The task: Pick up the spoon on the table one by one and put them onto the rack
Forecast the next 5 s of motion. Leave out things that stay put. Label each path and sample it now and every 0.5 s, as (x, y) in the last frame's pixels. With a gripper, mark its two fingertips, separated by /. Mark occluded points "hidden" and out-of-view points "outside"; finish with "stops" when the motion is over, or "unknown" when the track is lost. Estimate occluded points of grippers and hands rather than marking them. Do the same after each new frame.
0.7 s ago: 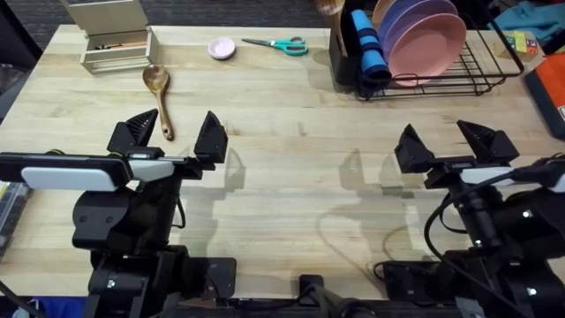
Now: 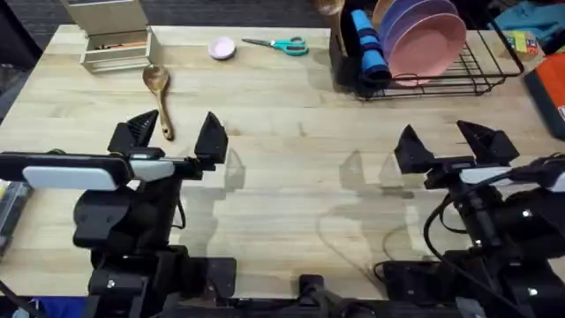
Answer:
wooden spoon: (160, 97) (160, 97) (160, 97) (160, 97) (160, 97) (160, 97) (160, 97) (159, 98) (155, 100) (163, 93) (192, 64)
robot's left gripper: (157, 112)/(206, 113) (124, 109)/(184, 107) (92, 40)/(165, 39) (114, 28)/(178, 28) (95, 59)/(151, 50) (97, 80)/(141, 64) (123, 97)/(159, 82) (137, 104)/(169, 90) (151, 100)/(160, 96) (159, 99)/(159, 99) (189, 61)/(189, 61)
robot's right gripper: (413, 124)/(461, 122) (433, 122)/(488, 119) (473, 39)/(541, 37) (452, 20)/(513, 19) (451, 20)/(512, 19) (451, 20)/(512, 19) (451, 20)/(512, 19) (455, 9)/(517, 8) stops

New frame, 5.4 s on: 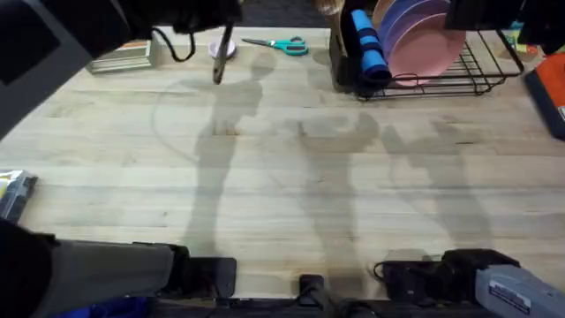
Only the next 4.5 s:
wooden spoon: (230, 19) hidden hidden hidden (349, 6) (351, 11) (354, 19) (357, 24) stops
robot's left gripper: (235, 11)/(235, 11) outside outside outside outside outside (358, 13)/(358, 13) (353, 18)/(365, 17) (350, 13)/(381, 12) (315, 23)/(359, 29)

